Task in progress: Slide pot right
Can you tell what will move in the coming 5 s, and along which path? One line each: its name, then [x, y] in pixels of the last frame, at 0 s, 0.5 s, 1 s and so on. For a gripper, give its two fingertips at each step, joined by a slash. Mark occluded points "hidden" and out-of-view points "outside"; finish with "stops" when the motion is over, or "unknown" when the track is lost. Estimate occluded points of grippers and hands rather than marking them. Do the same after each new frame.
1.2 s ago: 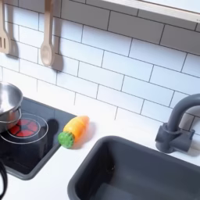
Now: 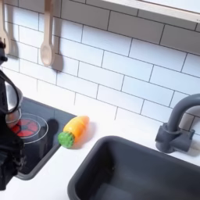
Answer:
silver metal pot: [2, 107] [2, 107] [2, 107] [2, 107] [2, 107] [2, 107] [2, 107] [4, 110] [9, 115] [13, 120] [16, 124]
black robot gripper: [2, 189]/[0, 173] [1, 153]/[0, 140] [1, 132]/[0, 119] [1, 109]/[0, 98] [1, 100]/[0, 89] [2, 107]/[0, 97] [3, 115]/[0, 104] [8, 119]/[0, 108] [14, 125]/[0, 114] [20, 130]/[0, 118] [25, 127]/[1, 115]

